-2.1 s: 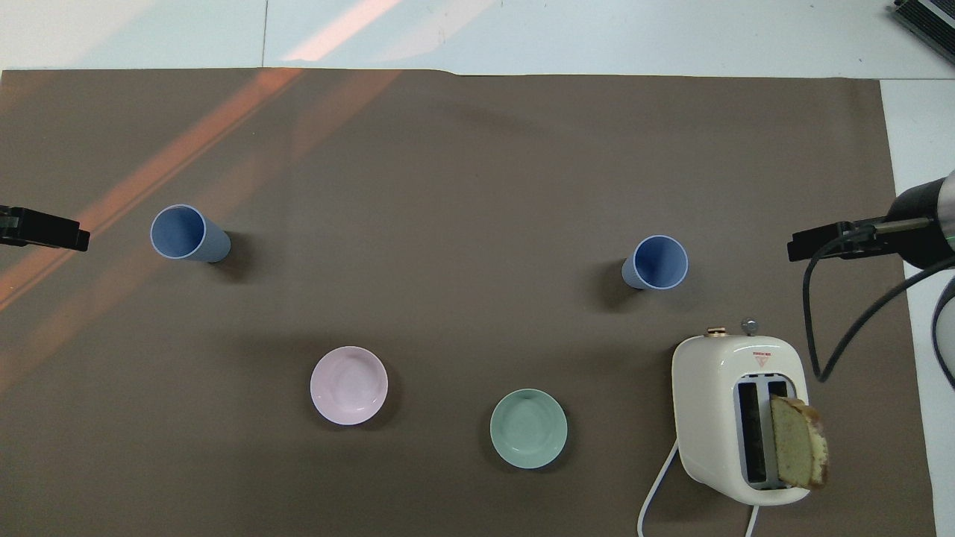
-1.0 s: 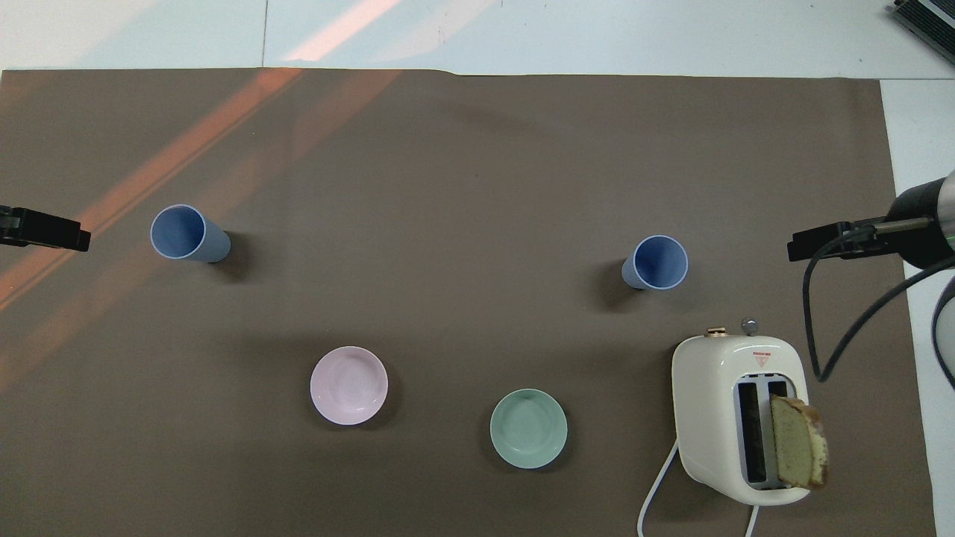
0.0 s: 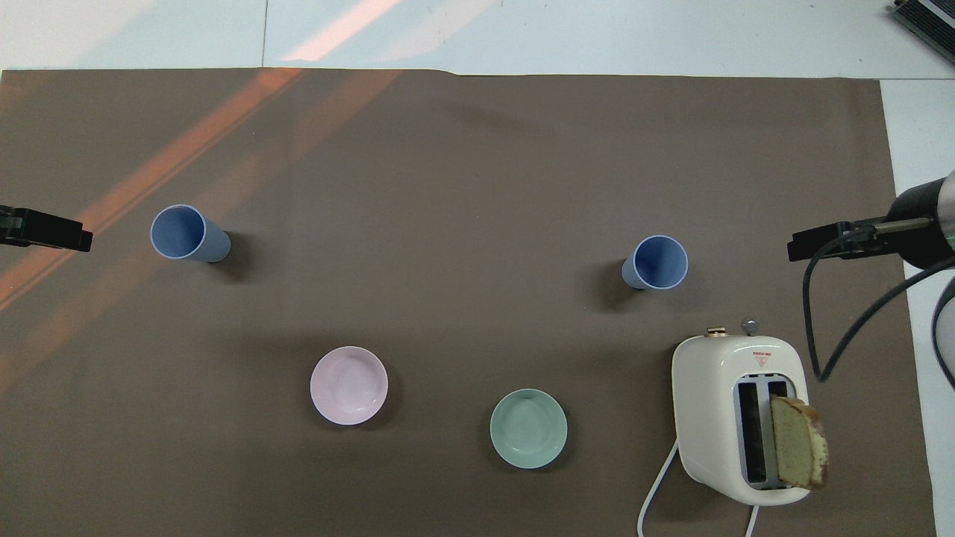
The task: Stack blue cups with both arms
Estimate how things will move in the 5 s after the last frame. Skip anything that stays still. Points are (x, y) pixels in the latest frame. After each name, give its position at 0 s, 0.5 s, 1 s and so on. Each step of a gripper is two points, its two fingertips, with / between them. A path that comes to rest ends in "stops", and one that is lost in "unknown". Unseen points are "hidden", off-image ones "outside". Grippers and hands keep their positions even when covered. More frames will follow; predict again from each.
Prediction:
blue cup: (189, 234) (189, 234) (189, 234) (189, 234) (189, 234) (189, 234) (189, 234) (189, 234) (221, 229) (331, 236) (424, 258)
robot's left gripper: (79, 240)/outside (84, 242)/(4, 233) (84, 239)/(3, 230) (87, 229)/(8, 221) (118, 222)/(46, 216) (162, 229)/(101, 224) (180, 225)/(122, 221) (178, 231)/(152, 229) (186, 226)/(183, 226) (310, 235)/(307, 235) (406, 260)/(403, 260)

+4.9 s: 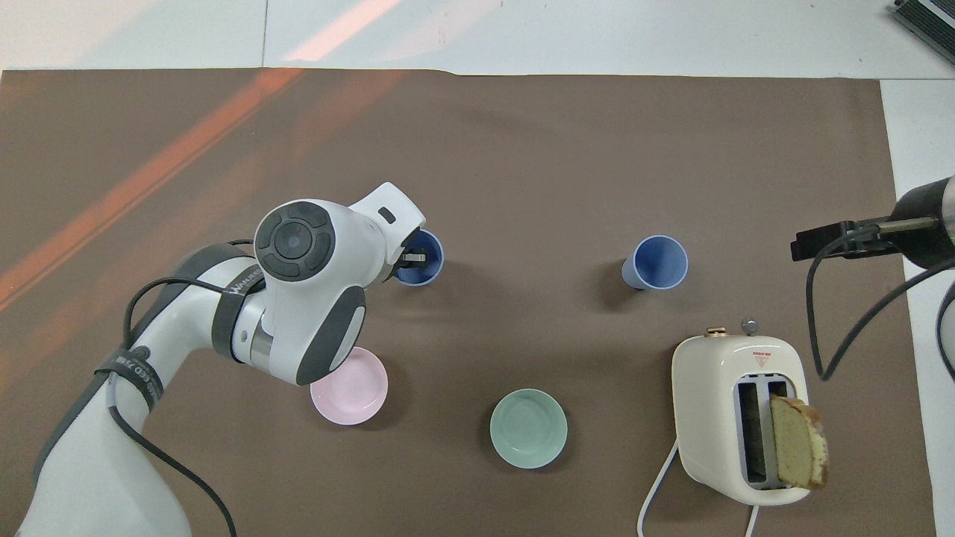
blue cup: (418, 258) (439, 258) stops
blue cup: (655, 263) (655, 263) (655, 263) (655, 263) (655, 263) (655, 263) (655, 262) (651, 254) (629, 216) (540, 206) (472, 219)
robot's left gripper: (395, 258)/(392, 258) (422, 252)/(400, 252) (362, 242)/(303, 244) (215, 256)/(147, 250) (92, 243)/(12, 235) (83, 235)/(2, 228) (83, 236)/(3, 228) (95, 236)/(14, 227) (77, 232)/outside stops
robot's right gripper: (870, 244)/(795, 249) (870, 244)/(795, 249) (867, 240)/(793, 245) (791, 242)/(728, 248) (729, 226)/(673, 232) (711, 238)/(657, 246) (699, 246)/(658, 252) (674, 248)/(671, 248) (659, 208)/(656, 208) (578, 183)/(574, 183) (507, 220)/(503, 220)

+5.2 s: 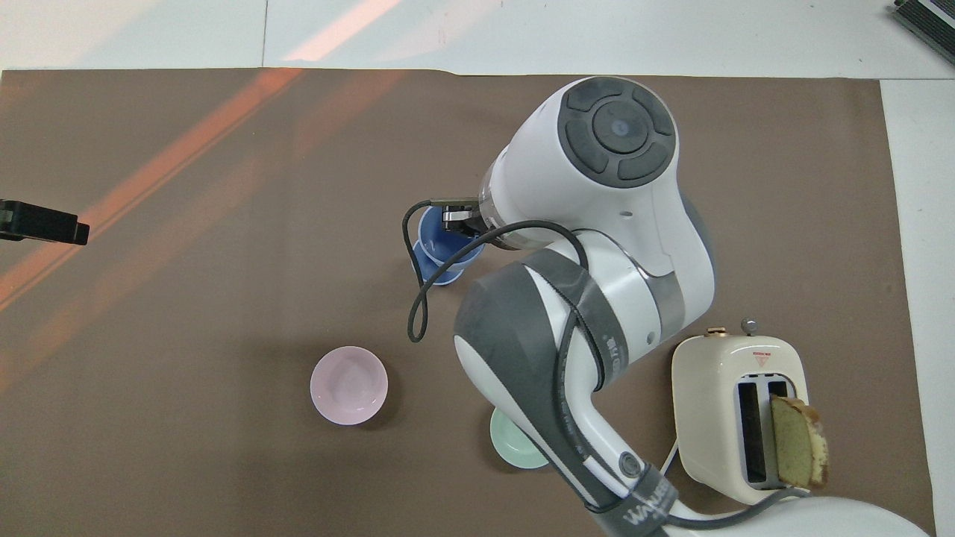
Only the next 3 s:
blue cup: (449, 236) (440, 233) (438, 237) (437, 253) stops
robot's right gripper: (486, 233)/(482, 233) (475, 233)/(471, 233) (471, 237)/(468, 237) (484, 239)/(452, 237) (570, 231)/(503, 226) (742, 222)/(662, 221) (864, 214)/(782, 220)

